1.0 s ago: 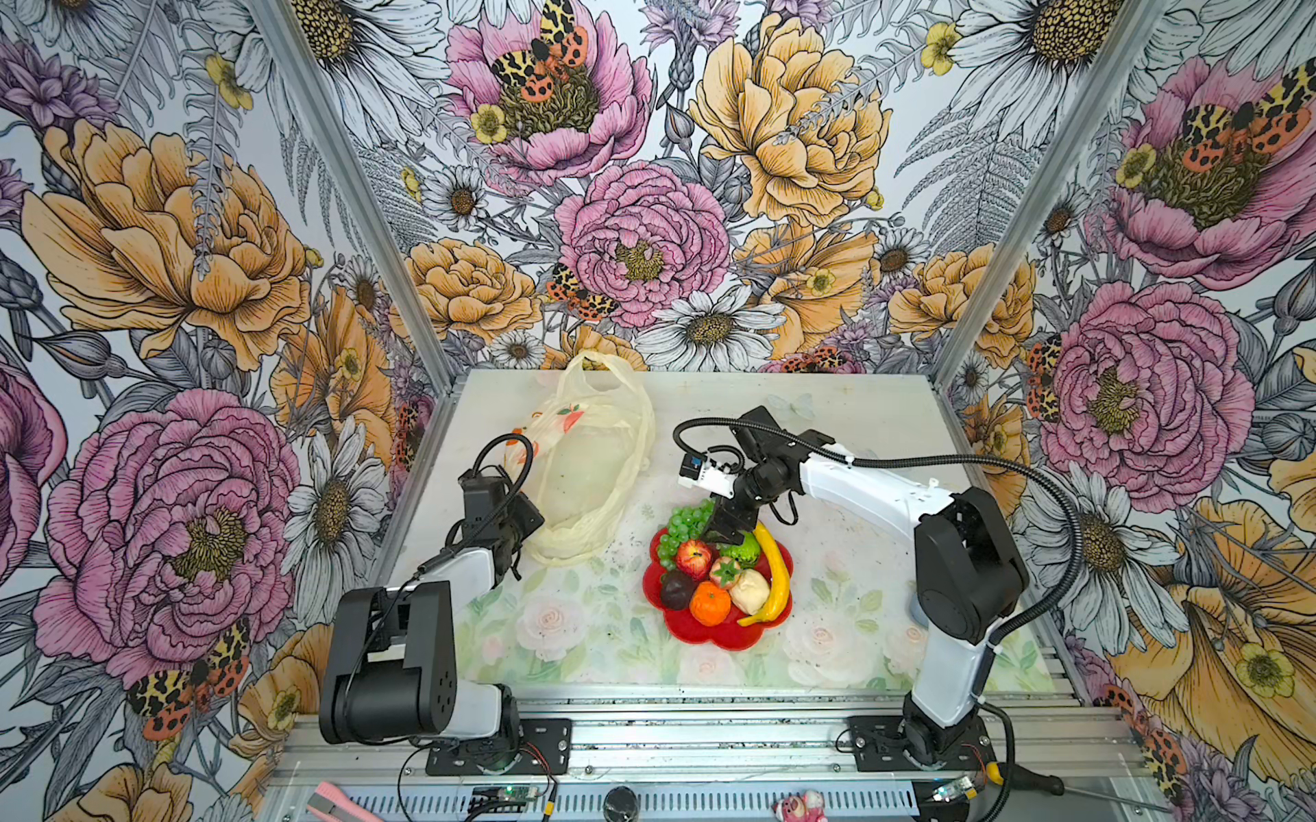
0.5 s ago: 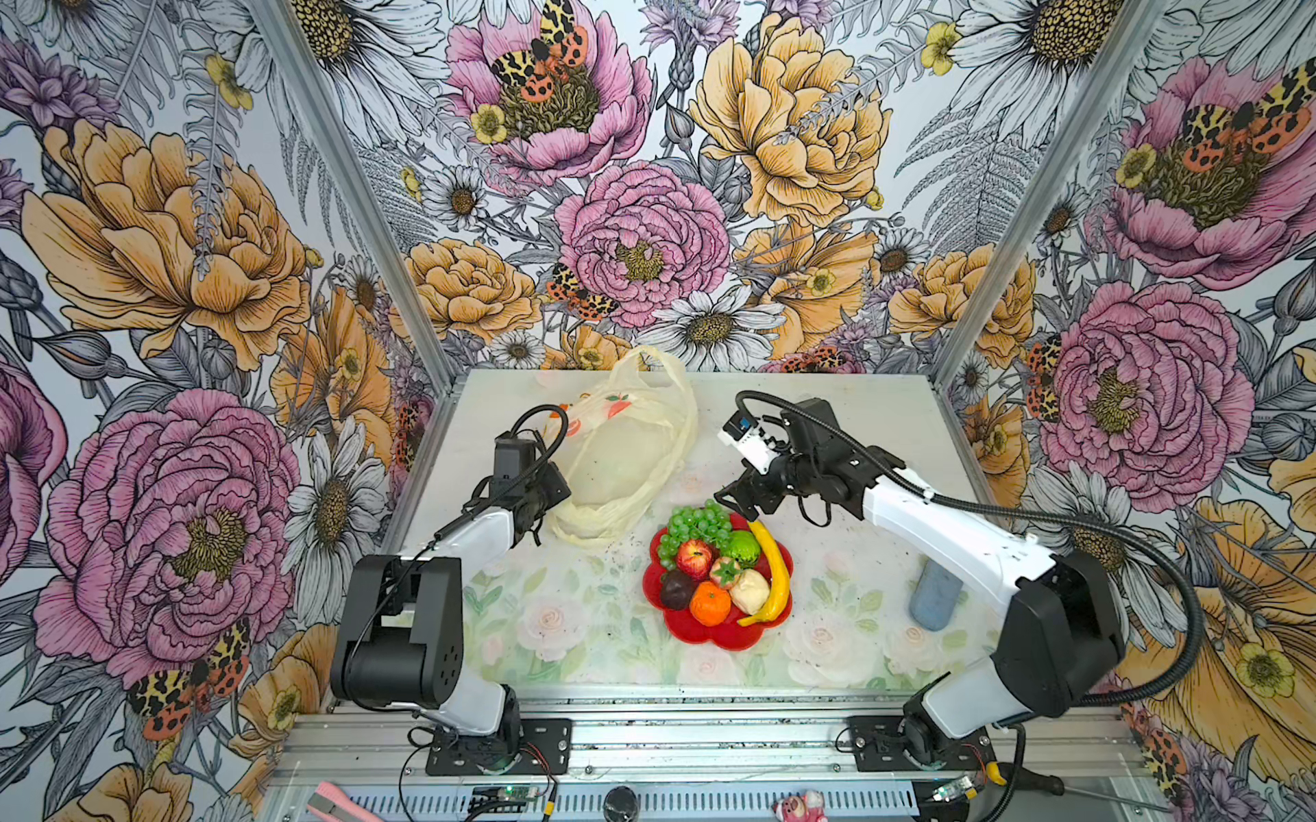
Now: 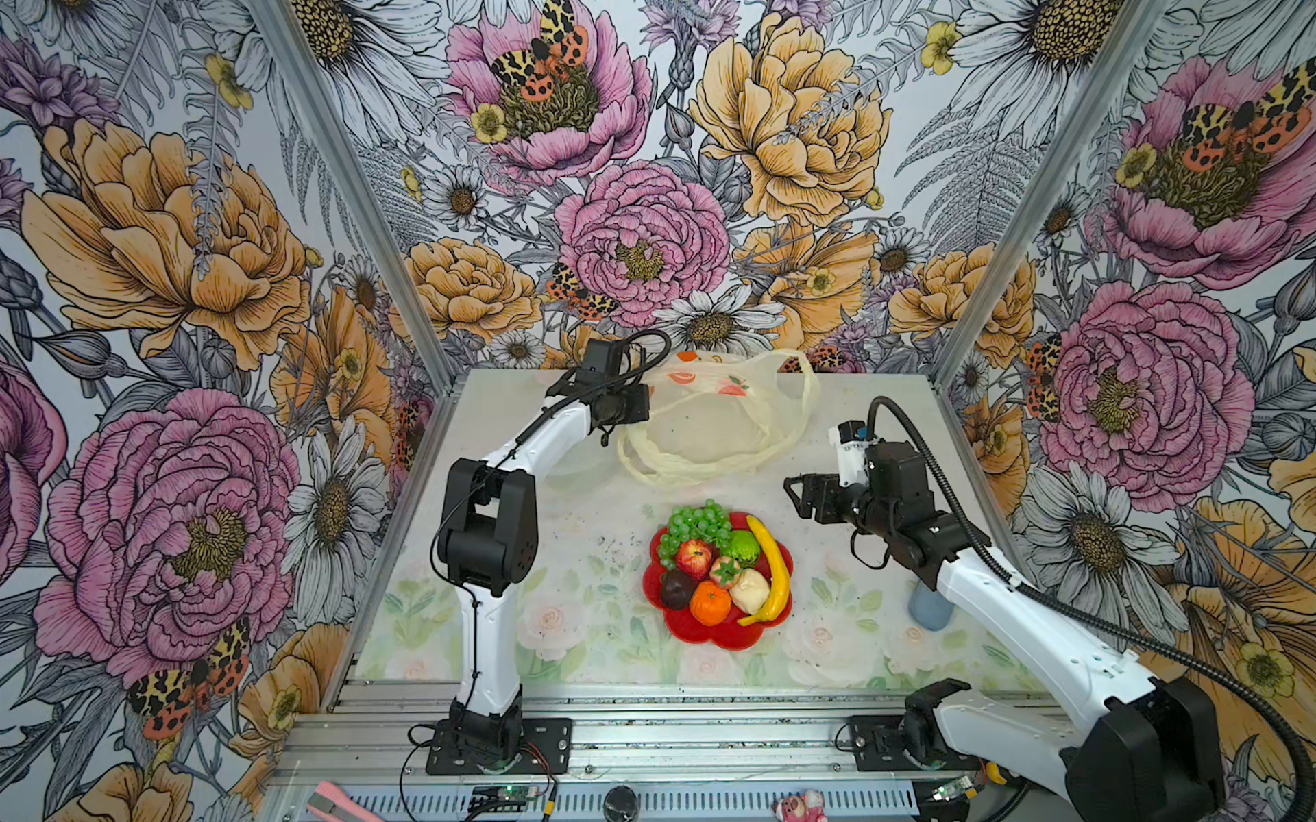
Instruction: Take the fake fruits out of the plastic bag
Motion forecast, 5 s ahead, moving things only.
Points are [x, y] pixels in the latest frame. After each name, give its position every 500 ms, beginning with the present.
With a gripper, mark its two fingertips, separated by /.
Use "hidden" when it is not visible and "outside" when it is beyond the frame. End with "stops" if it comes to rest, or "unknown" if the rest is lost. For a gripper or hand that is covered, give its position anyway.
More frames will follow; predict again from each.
red flower-shaped bowl of fake fruit: [718, 580] [718, 580] [718, 580] [718, 580] [718, 580] [718, 580] [706, 569] [690, 555] [682, 548] stops
yellow banana: [773, 571] [773, 571] [773, 571] [773, 571] [773, 571] [773, 571] [758, 561] [740, 547] [731, 537] stops
left gripper: [648, 399]/[648, 409] [666, 382]/[666, 395] [629, 422]/[634, 439] [593, 461]/[603, 484] [559, 517]/[573, 538] [550, 518]/[564, 541] [551, 518]/[565, 540] [551, 518]/[565, 540] [551, 518]/[565, 540] [550, 512]/[565, 534] [498, 501]/[516, 523]
right gripper: [786, 483]/[800, 514] [800, 499]/[812, 530] [803, 514]/[818, 545] [807, 528]/[824, 559] [780, 558]/[795, 585] [758, 567]/[771, 593] [731, 552]/[745, 577] [714, 533]/[730, 556] [713, 517]/[730, 542] [741, 502]/[754, 526] [799, 464]/[798, 493]

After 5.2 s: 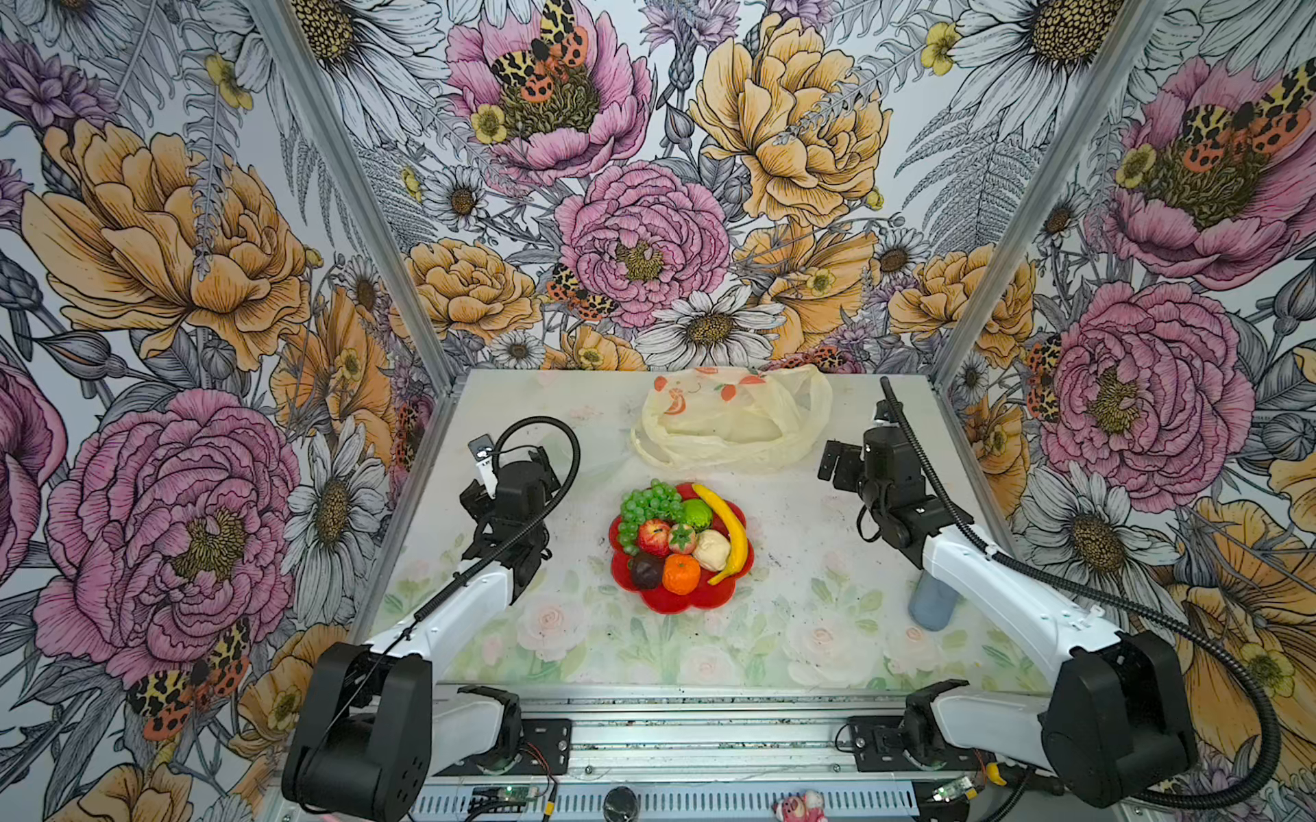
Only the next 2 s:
right gripper: [827, 444]/[818, 477] [844, 482]/[841, 511] [857, 483]/[850, 515] stops

